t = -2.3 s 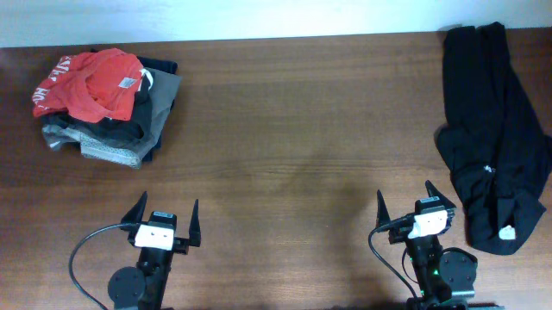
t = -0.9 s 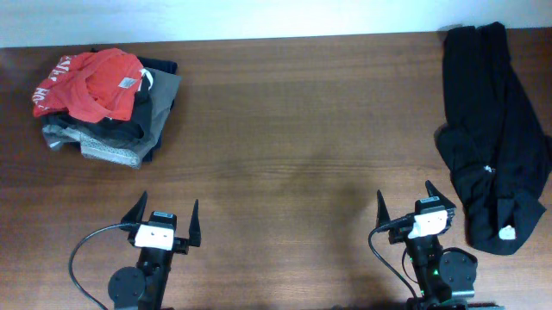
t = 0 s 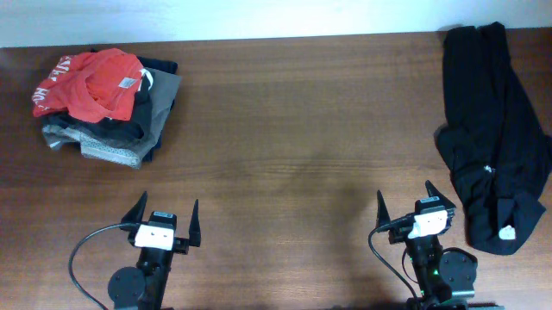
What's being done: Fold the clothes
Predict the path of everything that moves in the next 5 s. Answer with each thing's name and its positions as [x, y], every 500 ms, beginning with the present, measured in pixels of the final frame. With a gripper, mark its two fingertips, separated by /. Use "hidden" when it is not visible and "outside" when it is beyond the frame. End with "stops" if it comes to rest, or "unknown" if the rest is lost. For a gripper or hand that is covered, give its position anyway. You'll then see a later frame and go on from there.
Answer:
robot's left gripper: [148, 193]/[195, 200] [148, 193]/[195, 200] [156, 193]/[202, 203] [161, 194]/[205, 203] [159, 181]/[202, 188] [158, 151]/[199, 153] [155, 122]/[197, 126] [201, 108]/[239, 119] [217, 100]/[254, 113] [218, 95]/[255, 108] [223, 105]/[258, 115]
robot's right gripper: [380, 191]/[425, 182] [380, 191]/[425, 182] [374, 192]/[419, 179] [372, 192]/[416, 179] [374, 187]/[418, 175] [372, 162]/[416, 151] [364, 129]/[403, 122] [358, 121]/[395, 115] [417, 119]/[455, 133] [482, 140]/[513, 172] [508, 179]/[523, 201]

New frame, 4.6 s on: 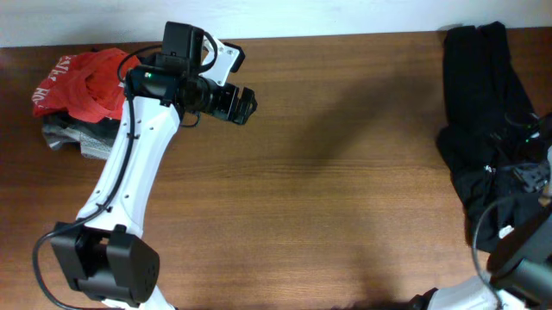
black shirt: [493, 142] [493, 142] [490, 136] [463, 126] [399, 116] [351, 118] [342, 124] stops
robot's left gripper: [218, 93]/[255, 106] [224, 107]/[258, 117] [225, 106]/[259, 116] [219, 100]/[251, 108] [150, 70]/[186, 72] [133, 70]/[170, 70] [135, 71]/[171, 71] [263, 85]/[293, 103] [349, 138]/[367, 162] [363, 159]/[376, 178] [365, 162]/[367, 164]
robot's right gripper: [490, 150]/[516, 182] [506, 183]/[519, 202] [491, 204]/[491, 204] [409, 157]/[409, 157] [295, 119]/[295, 119] [252, 137]/[253, 137] [287, 97]/[323, 89] [431, 71]/[466, 84] [443, 90]/[472, 107] stops

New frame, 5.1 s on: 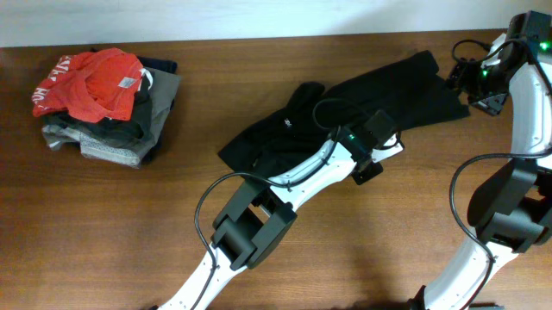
black shirt: [342, 124] [332, 118] [324, 113] [322, 113] [321, 113] [319, 112] [312, 107] [320, 99] [323, 103] [322, 115] [321, 127]
robot's left gripper: [365, 163]/[365, 163] [338, 106]/[338, 106] [307, 64]/[307, 64] [306, 64]/[306, 64] [301, 59]/[301, 59] [301, 59]/[301, 59] [243, 39]/[243, 39] [185, 18]/[185, 18] [132, 60]/[133, 60] [174, 64]/[174, 64] [236, 41]/[236, 41]
robot's right gripper: [443, 86]/[472, 103] [442, 87]/[471, 104] [428, 100]/[456, 117] [380, 115]/[408, 123] [380, 121]/[402, 129] [384, 125]/[384, 125] [430, 101]/[430, 101] [479, 73]/[480, 73] [528, 118]/[529, 118] [517, 118]/[517, 118] [468, 84]/[468, 84]

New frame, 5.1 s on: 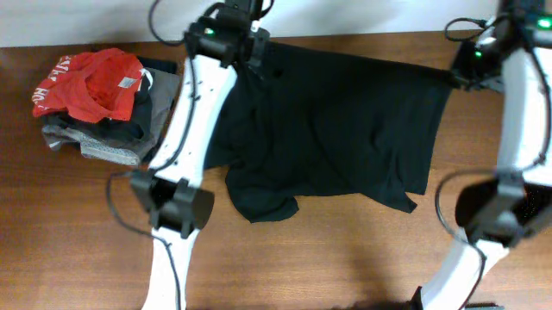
black shirt: [321, 129] [319, 130] [318, 132] [318, 133] [318, 134] [316, 133] [306, 125] [310, 131] [311, 138] [312, 144] [313, 148]
robot's left gripper: [243, 37]/[243, 38] [230, 21]/[240, 23] [236, 36]/[241, 37] [259, 62]/[272, 68] [267, 72]/[274, 77] [264, 72]/[264, 72] [222, 21]/[222, 21] [218, 52]/[218, 52] [216, 75]/[216, 75] [224, 87]/[224, 87] [219, 102]/[231, 110]
robot's right gripper: [458, 77]/[458, 77] [423, 62]/[423, 62] [421, 69]/[422, 69] [420, 71]/[422, 72] [420, 72]/[422, 73] [420, 72]/[422, 73] [421, 73]/[421, 73] [439, 73]/[439, 73] [442, 92]/[443, 92] [441, 109]/[441, 109] [433, 114]/[443, 119]

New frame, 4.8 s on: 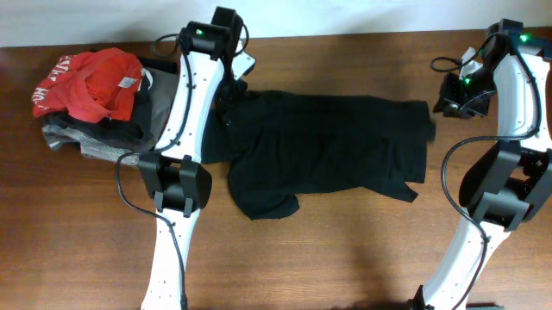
robot's left gripper: [219, 99]/[232, 106] [211, 97]/[225, 104] [200, 74]/[219, 81] [199, 78]/[222, 85] [228, 161]/[246, 167] [260, 222]/[274, 232] [251, 207]/[265, 220] [260, 210]/[270, 218] [262, 219]/[262, 219] [264, 167]/[264, 167] [237, 136]/[256, 146]
robot's right gripper: [434, 110]/[444, 114] [435, 114]/[446, 118] [460, 88]/[475, 95] [477, 124]/[505, 134] [443, 174]/[467, 184] [433, 180]/[456, 190] [433, 175]/[456, 185] stops

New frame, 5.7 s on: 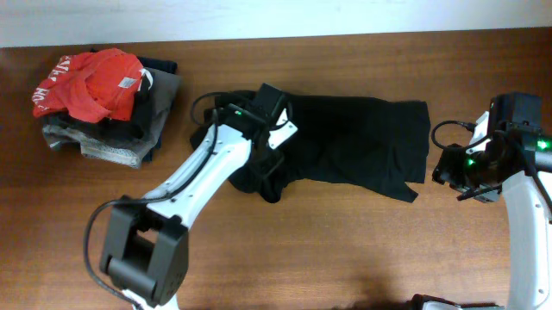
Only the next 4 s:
robot's left gripper: [254, 152]/[269, 166] [265, 154]/[274, 162] [260, 169]/[260, 169] [255, 166]/[255, 166] [253, 162]/[253, 162] [253, 162]/[253, 162] [253, 162]/[253, 162] [237, 154]/[237, 154] [224, 146]/[224, 146]
robot's right gripper: [434, 173]/[459, 184] [434, 172]/[459, 183] [430, 176]/[454, 186] [415, 187]/[437, 197] [403, 195]/[422, 201] [398, 193]/[415, 198] [403, 198]/[408, 199] [407, 193]/[407, 193] [452, 196]/[452, 196]

